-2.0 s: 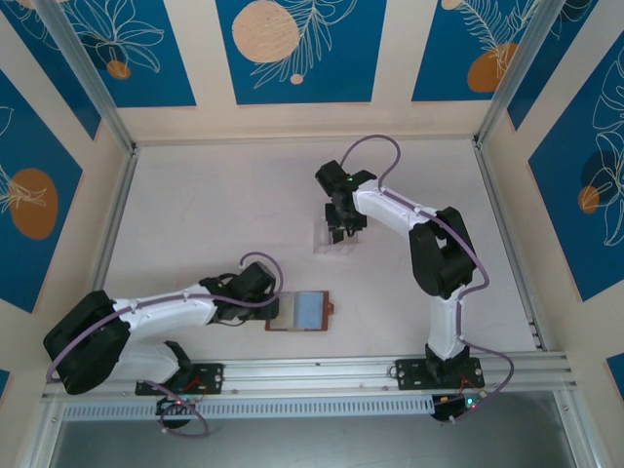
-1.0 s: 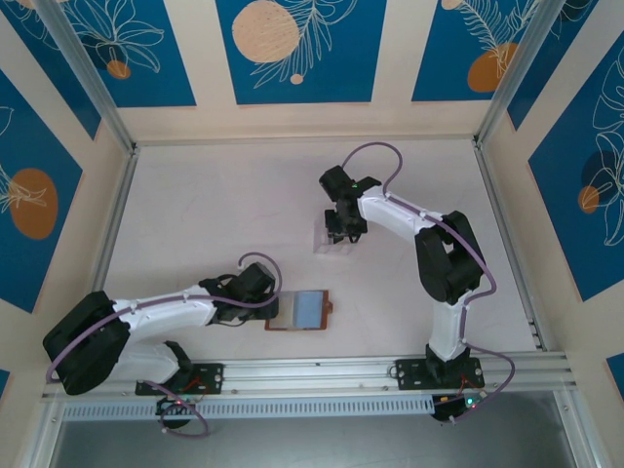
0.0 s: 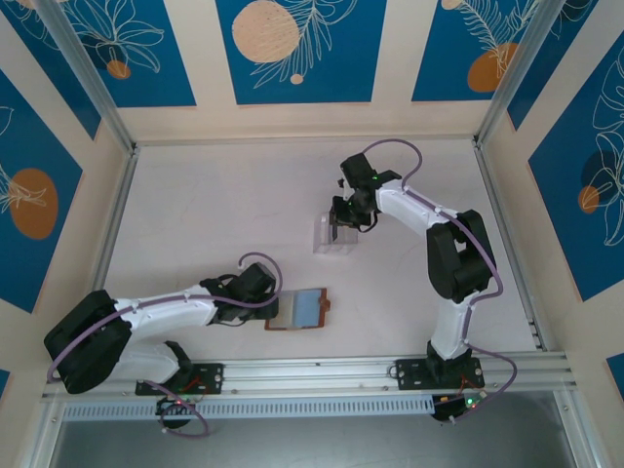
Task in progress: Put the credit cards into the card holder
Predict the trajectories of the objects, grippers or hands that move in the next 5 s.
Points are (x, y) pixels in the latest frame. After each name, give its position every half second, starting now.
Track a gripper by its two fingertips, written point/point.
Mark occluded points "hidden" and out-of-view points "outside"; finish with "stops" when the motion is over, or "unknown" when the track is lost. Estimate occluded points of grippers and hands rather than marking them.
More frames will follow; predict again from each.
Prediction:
robot's right gripper: (333, 223)/(339, 224) (331, 222)/(335, 223) (333, 225)/(337, 226) (331, 225)/(336, 226) (331, 224)/(334, 225) (332, 223)/(336, 224) (332, 224)/(334, 224) (339, 223)/(341, 223) (342, 223)/(346, 224) stops

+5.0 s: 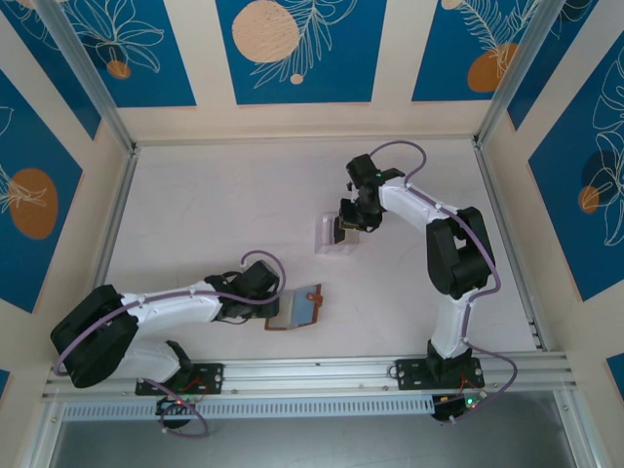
gold credit card: (342, 228) (342, 228) (343, 228) (348, 225) (353, 223) (355, 224) (352, 229) stops
robot's right gripper: (345, 227)/(349, 228) (346, 227)/(346, 227) (346, 225)/(347, 225) (357, 217)/(357, 217) (365, 213)/(366, 213) (362, 220)/(363, 221) (360, 227)/(362, 227) stops

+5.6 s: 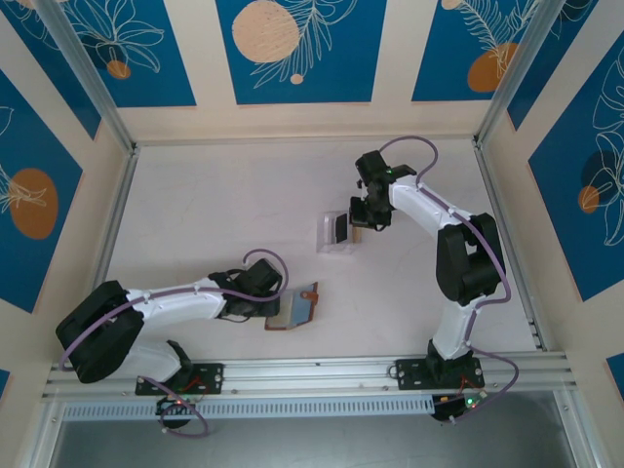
gold credit card: (356, 228) (340, 248) (325, 268) (309, 288) (307, 291) (305, 293) (305, 308) (304, 328) (325, 308) (320, 288) (309, 288)
brown leather card holder: (292, 307) (295, 308) (299, 309) (302, 310) (301, 314) (299, 319) (299, 320) (299, 321) (301, 309) stops
robot's right gripper: (358, 225)/(359, 225) (348, 208)/(348, 208) (306, 247)/(307, 247) (314, 286)/(315, 287) (312, 290)/(313, 290) (311, 294)/(312, 294) (313, 300)/(314, 300) (312, 330)/(312, 329) (330, 310)/(331, 310) (326, 290)/(327, 290) (316, 287)/(316, 287)

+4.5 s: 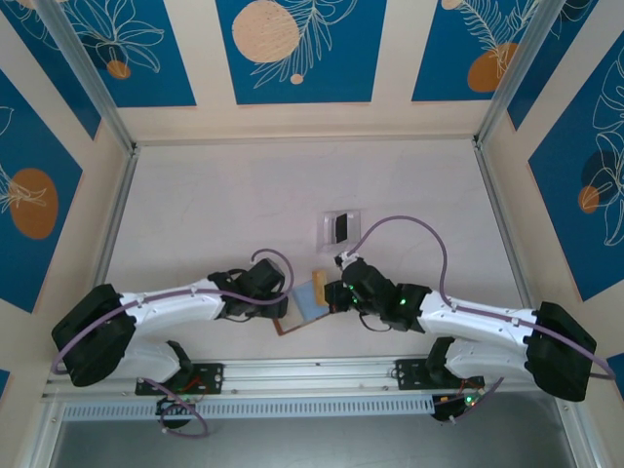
gold credit card: (320, 288) (309, 288) (305, 291) (304, 292) (305, 292) (305, 290) (302, 290) (301, 287) (299, 288) (299, 298) (302, 303)
robot's right gripper: (326, 289)/(327, 289) (316, 287)/(316, 287) (310, 289)/(311, 289) (310, 290)/(311, 290) (310, 294)/(311, 294) (310, 289)/(311, 289) (309, 287)/(309, 287) (307, 284)/(307, 284) (306, 286)/(306, 286) (308, 299)/(308, 299) (309, 303)/(309, 303)

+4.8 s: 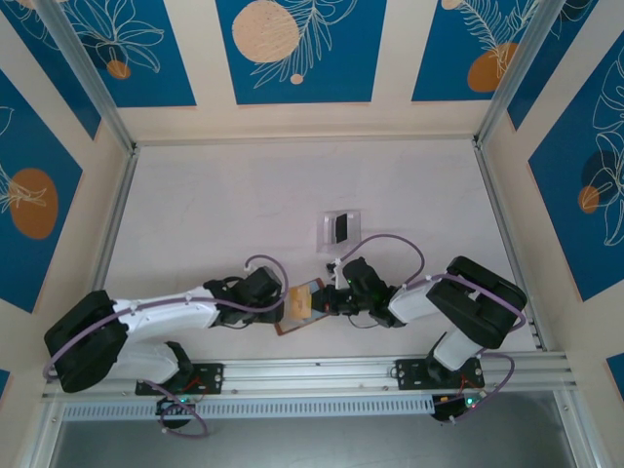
gold credit card: (300, 302) (304, 305) (301, 314) (298, 308) (293, 307) (287, 310) stops
robot's right gripper: (308, 302)/(309, 302) (312, 304)/(312, 304) (310, 313)/(310, 313) (306, 306)/(307, 306) (301, 304)/(302, 304) (294, 306)/(294, 306) (293, 307)/(293, 307) (299, 288)/(307, 287) (307, 296)/(318, 292) (305, 298)/(316, 292) (312, 294)/(312, 294)

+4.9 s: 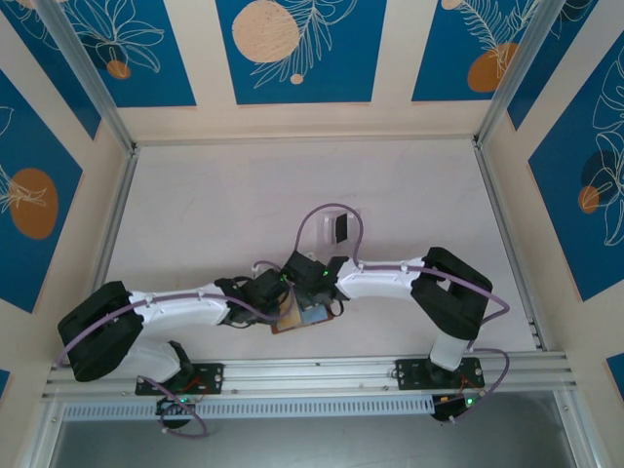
gold credit card: (287, 312) (297, 307) stops
brown leather card holder: (299, 308) (311, 304) (313, 305) stops
robot's left gripper: (265, 309)/(271, 310) (275, 301)/(282, 303) (279, 299)/(286, 301) (273, 298)/(286, 300) (255, 294)/(274, 296) (263, 297)/(282, 300) (270, 301)/(288, 304) stops
robot's right gripper: (310, 294)/(311, 293) (325, 290)/(325, 290) (315, 289)/(316, 289) (295, 289)/(305, 290) (304, 284)/(314, 285) (321, 288)/(332, 288) (326, 293)/(336, 291) (328, 292)/(329, 292) (327, 291)/(337, 289) (326, 295)/(335, 292) (326, 295)/(327, 295)

